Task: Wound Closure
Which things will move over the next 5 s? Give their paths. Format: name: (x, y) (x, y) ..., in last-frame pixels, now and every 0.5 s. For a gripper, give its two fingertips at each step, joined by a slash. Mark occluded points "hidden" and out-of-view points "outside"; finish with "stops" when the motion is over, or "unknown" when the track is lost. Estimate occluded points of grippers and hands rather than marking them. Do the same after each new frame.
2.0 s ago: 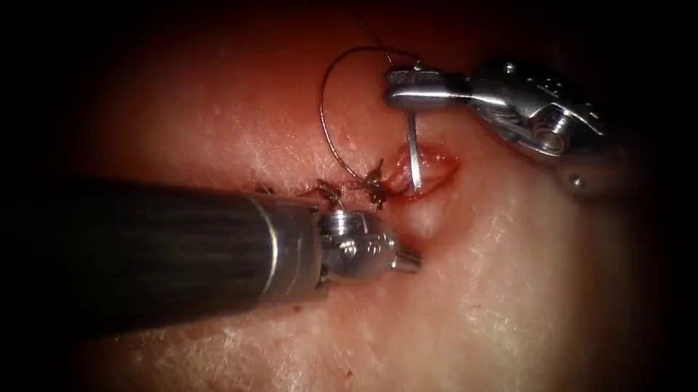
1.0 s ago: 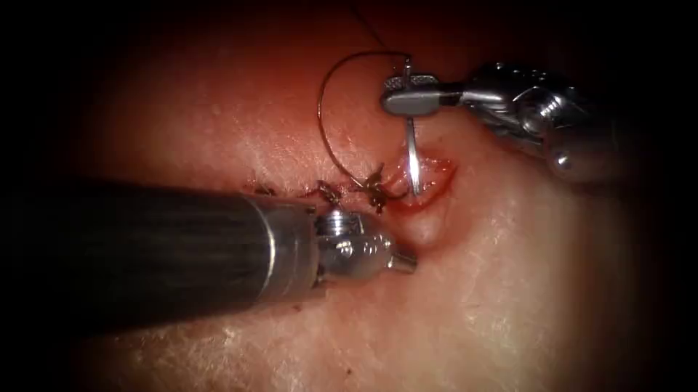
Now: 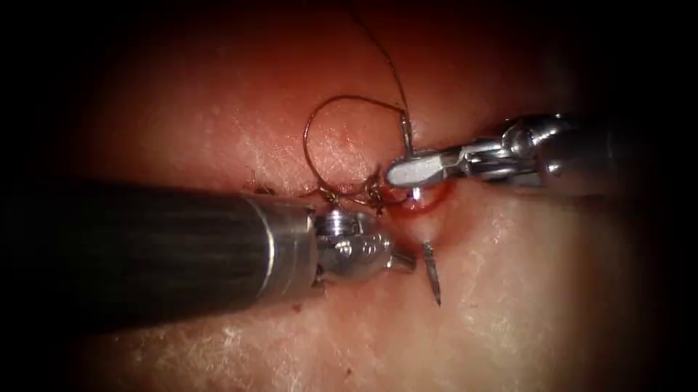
curved metal suture needle: (419, 209) (424, 226) (421, 217) (423, 215) (429, 216) (434, 210) (436, 204) (436, 213) (445, 264) (465, 301) (393, 147)
dark suture thread: (356, 127) (354, 131) (351, 128) (353, 128) (357, 128) (361, 120) (362, 113) (363, 118) (370, 137) (402, 136) (397, 109)
left gripper: (416, 259)/(413, 269) (413, 256)/(410, 266) (411, 253)/(408, 262) (410, 257)/(408, 267) (409, 264)/(408, 275) (429, 249)/(426, 318) (456, 241)/(455, 302) (479, 235)/(478, 284) (513, 290)/(512, 315) (550, 334)/(548, 361) (466, 179)/(465, 220)
right gripper: (389, 167)/(386, 176) (387, 166)/(392, 201) (379, 126)/(382, 167) (383, 111)/(384, 152) (397, 110)/(400, 160) (482, 95)/(487, 139) (479, 122)/(483, 169) (476, 122)/(479, 168) (475, 120)/(477, 165) (465, 122)/(469, 168) (470, 134)/(474, 181)

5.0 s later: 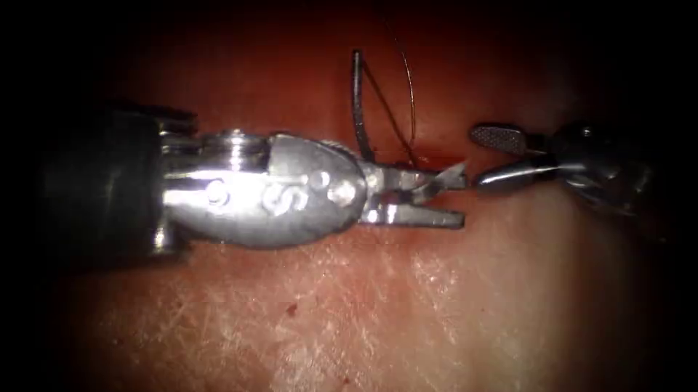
curved metal suture needle: (393, 147) (300, 49) (285, 86) (269, 109) (243, 126) (210, 141) (193, 141) (181, 137) (168, 134) (173, 131) (174, 132)
dark suture thread: (397, 109) (397, 109) (380, 98) (368, 104) (353, 142) (331, 196) (327, 203) (326, 197) (325, 192) (322, 212) (322, 235)
left gripper: (466, 179)/(465, 220) (377, 77)/(377, 120) (368, 121)/(368, 163) (351, 144)/(351, 185) (321, 159)/(321, 199) (282, 174)/(282, 212) (264, 173)/(264, 209) (251, 166)/(251, 203) (237, 160)/(238, 196) (240, 164)/(241, 198) (243, 168)/(245, 202)
right gripper: (470, 134)/(474, 181) (443, 192)/(441, 256) (422, 175)/(412, 237) (419, 191)/(414, 222) (401, 237)/(396, 273) (366, 288)/(354, 367) (370, 287)/(359, 355) (384, 273)/(376, 316) (397, 259)/(394, 278) (386, 332)/(384, 348) (378, 383)/(377, 386)

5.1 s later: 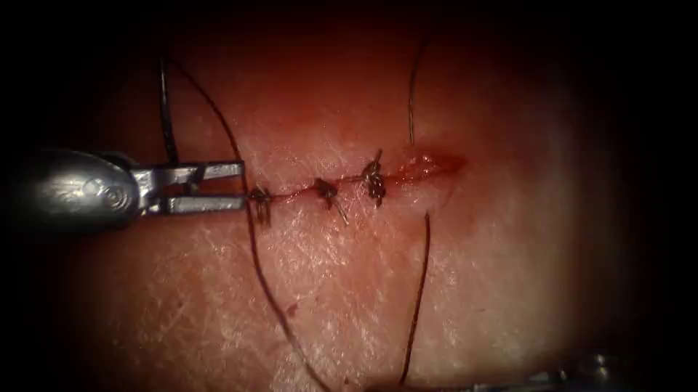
curved metal suture needle: (174, 133) (174, 132) (175, 132) (178, 135) (178, 136) (177, 137) (180, 141) (185, 146) stops
dark suture thread: (322, 240) (304, 237) (289, 234) (289, 234) (288, 237) (280, 245) (275, 243) (275, 240) stops
left gripper: (243, 169)/(245, 203) (241, 167)/(243, 201) (240, 167)/(243, 200) (244, 171)/(246, 204) (243, 172)/(245, 205) (243, 172)/(244, 205) (246, 177)/(248, 210) (252, 183)/(254, 216) stops
right gripper: (376, 391)/(376, 391) (408, 293)/(404, 330) (424, 212)/(416, 281) (397, 236)/(391, 286) (393, 292)/(392, 308) (393, 304)/(390, 342) (470, 234)/(456, 308) (543, 138)/(520, 207) (481, 106)/(456, 161) (428, 80)/(404, 123) (409, 91)/(396, 122)

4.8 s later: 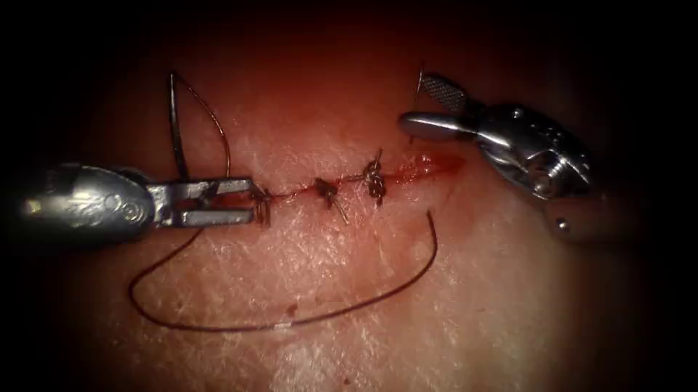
curved metal suture needle: (184, 147) (184, 147) (183, 146) (184, 146) (185, 147) (184, 146) (184, 147) (184, 147) (184, 147) (175, 146) (151, 144)
dark suture thread: (276, 238) (270, 235) (274, 236) (274, 236) (274, 236) (274, 236) (275, 236) (277, 240) (282, 243) (285, 247) (287, 259)
left gripper: (251, 184)/(253, 217) (250, 184)/(252, 216) (249, 182)/(251, 215) (250, 183)/(252, 215) (251, 184)/(253, 216) (249, 183)/(251, 215) (250, 183)/(252, 215) (249, 183)/(251, 216) (249, 183)/(251, 216) (240, 176)/(240, 216) (216, 159)/(214, 216)
right gripper: (420, 77)/(399, 121) (394, 112)/(390, 124) (401, 110)/(398, 122) (411, 93)/(402, 119) (421, 75)/(406, 117) (389, 71)/(372, 111) (398, 81)/(391, 100) (412, 77)/(409, 91) (422, 63)/(419, 76) (446, 56)/(442, 74) (499, 59)/(490, 89)

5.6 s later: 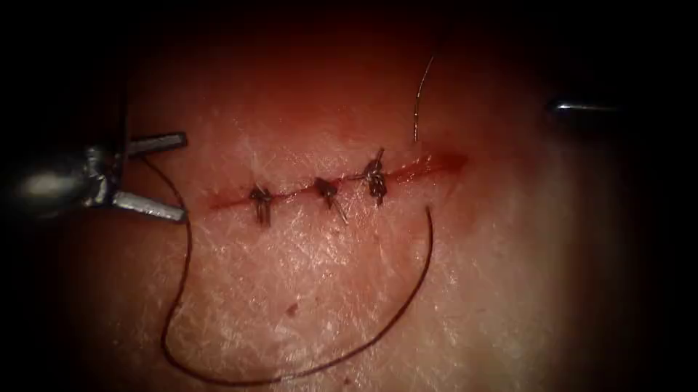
curved metal suture needle: (123, 142) (85, 186) (80, 197) (80, 200) (82, 203) (82, 208) (72, 221) (71, 216) (154, 205) (230, 210) (260, 272)
dark suture thread: (289, 272) (272, 273) (270, 274) (272, 275) (273, 276) (276, 277) (285, 281) (320, 272) (390, 230) (454, 191) (482, 171)
left gripper: (187, 139)/(183, 216) outside outside outside outside (138, 156)/(135, 210) (133, 181)/(131, 194) (161, 150)/(160, 165) (258, 119)/(258, 134) (344, 110)/(346, 124) (381, 174)/(381, 185)
right gripper: (562, 63)/(549, 107) (536, 77)/(521, 131) (521, 86)/(506, 144) (512, 90)/(498, 149) (503, 94)/(489, 153) (495, 97)/(481, 157) (486, 97)/(472, 161) (447, 108)/(435, 174) (382, 140)/(375, 179) (329, 157)/(327, 174) (334, 117)/(328, 142)

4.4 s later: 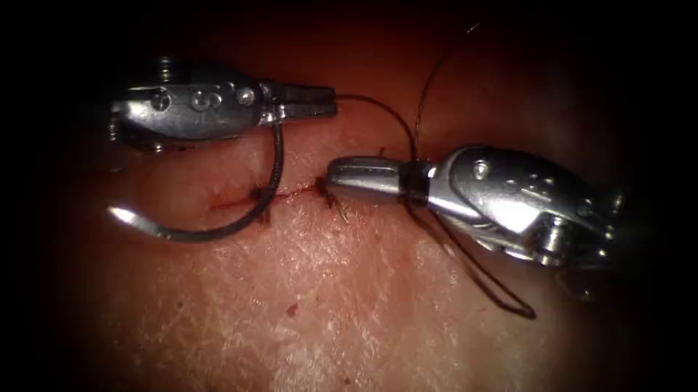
curved metal suture needle: (220, 196) (267, 265) (233, 299) (198, 310) (162, 285) (154, 299) (171, 293) (194, 256) (216, 219) (229, 271) (240, 346)
dark suture thread: (447, 196) (480, 169) (490, 179) (490, 188) (475, 194) (472, 201) (472, 195) (468, 181) (464, 166) (472, 172) (483, 183)
left gripper: (335, 95)/(337, 110) (382, 172)/(382, 182) (377, 183)/(377, 200) (356, 181)/(356, 202) (311, 161)/(312, 181) (298, 180)/(298, 199) (306, 183)/(306, 200) (315, 157)/(315, 173) (324, 131)/(324, 145) (338, 183)/(338, 199) (353, 254)/(353, 273)
right gripper: (329, 166)/(327, 183) (329, 122)/(326, 140) (353, 96)/(335, 149) (377, 84)/(350, 158) (401, 92)/(376, 170) (414, 91)/(389, 167) (411, 96)/(390, 176) (402, 110)/(387, 198) (392, 124)/(383, 220) (399, 108)/(390, 199) (409, 85)/(398, 166)

